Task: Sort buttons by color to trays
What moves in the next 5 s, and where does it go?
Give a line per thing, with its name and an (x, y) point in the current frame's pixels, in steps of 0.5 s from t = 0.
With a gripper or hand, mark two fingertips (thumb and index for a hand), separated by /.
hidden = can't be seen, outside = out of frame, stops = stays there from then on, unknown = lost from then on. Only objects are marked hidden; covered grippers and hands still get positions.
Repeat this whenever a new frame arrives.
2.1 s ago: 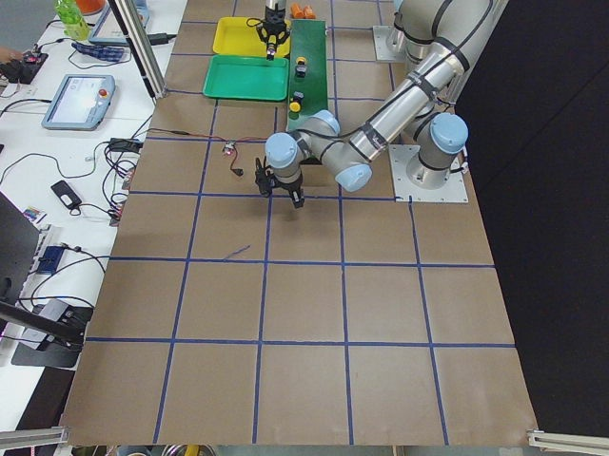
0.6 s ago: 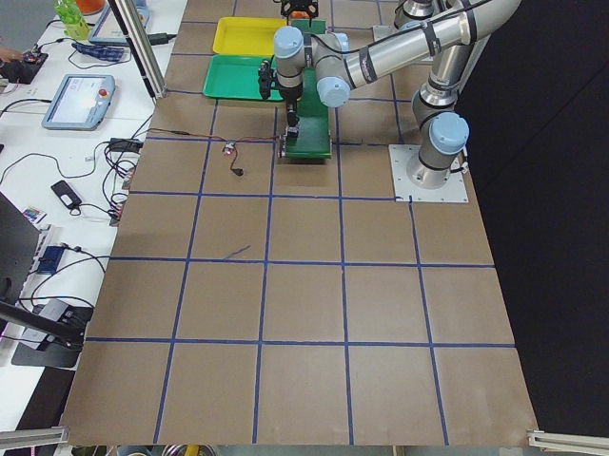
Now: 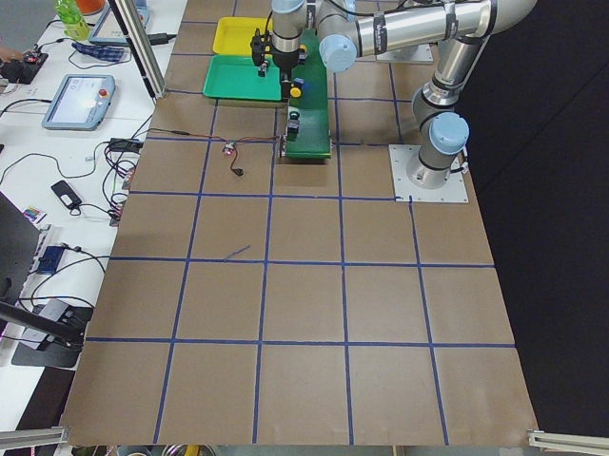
green push button: (293, 124) (293, 121) (293, 118) (293, 114) (293, 111) (293, 107) (293, 103) (293, 100) (294, 96) (294, 93) (294, 89)
yellow push button: (296, 88) (296, 85) (297, 82) (297, 78) (297, 75) (297, 72) (297, 69) (297, 67) (297, 64) (297, 62) (297, 59)
robot's left gripper: (285, 101)/(284, 80) (278, 83)/(281, 62) stops
robot's right gripper: (317, 35)/(297, 34) (317, 38)/(297, 36) (318, 42)/(298, 39) (317, 45)/(298, 43) (310, 46)/(301, 45) (295, 38)/(287, 36) (277, 40)/(270, 38) (282, 40)/(270, 39) (299, 33)/(278, 31) (311, 36)/(291, 36) (315, 40)/(295, 39)

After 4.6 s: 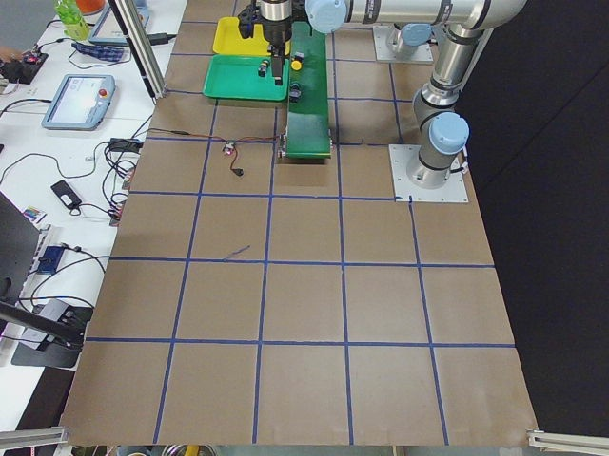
green push button: (294, 92) (294, 89) (295, 85) (295, 82) (295, 80) (295, 77) (295, 74) (295, 71) (295, 68) (295, 66) (295, 63)
yellow push button: (297, 62) (297, 59) (297, 56) (297, 53) (297, 51) (297, 48) (298, 45) (287, 44) (272, 43) stops
robot's right gripper: (312, 37)/(292, 36) (315, 40)/(295, 40) (316, 41)/(296, 40) (316, 42)/(296, 42) (316, 43)/(296, 43) (313, 44)/(294, 43) (311, 45)/(295, 44) (299, 40)/(290, 39) (278, 36)/(270, 34) (274, 37)/(265, 35) (284, 28)/(265, 26)

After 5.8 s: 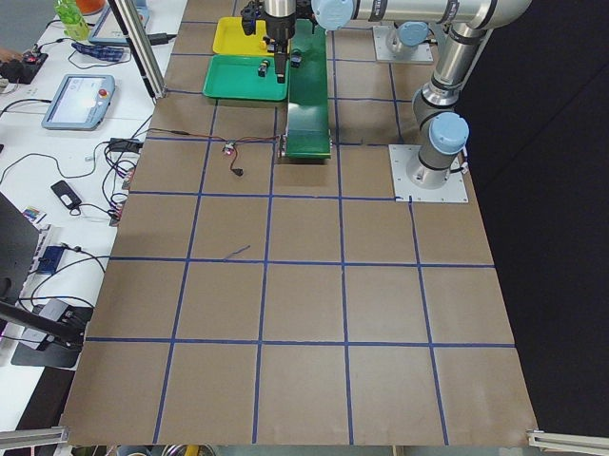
green push button: (296, 58) (296, 55) (296, 53) (296, 50) (296, 47) (298, 45) (289, 48) (271, 55) (265, 63) (261, 71) (258, 77)
robot's right gripper: (314, 34)/(294, 33) (315, 35)/(295, 34) (315, 35)/(295, 34) (314, 37)/(295, 35) (313, 44)/(293, 42) (312, 46)/(293, 44) (302, 46)/(293, 45) (280, 55)/(272, 53) (264, 72)/(255, 70) (264, 77)/(255, 76) (265, 78)/(256, 77)

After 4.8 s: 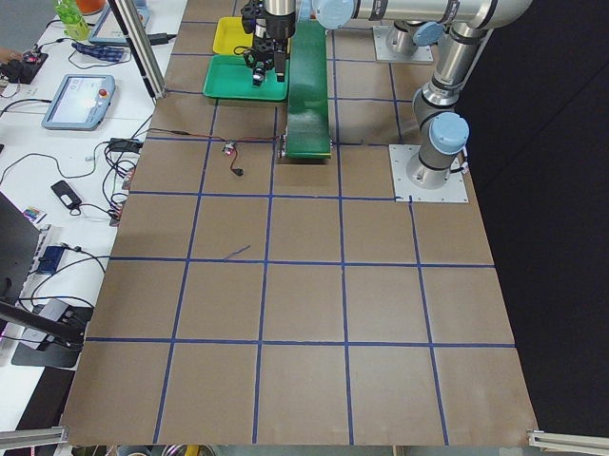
human hand: (14, 60)/(23, 57) (11, 63)/(18, 59) (7, 65)/(14, 61) (3, 68)/(9, 63) (6, 65)/(14, 61) (10, 61)/(19, 57) (15, 57)/(25, 54) (20, 54)/(32, 49) (29, 47)/(39, 42) stops
robot's right gripper: (265, 78)/(256, 77) (266, 77)/(255, 75) (276, 62)/(255, 60) (298, 26)/(275, 25) (314, 6)/(291, 6) outside outside outside outside stops

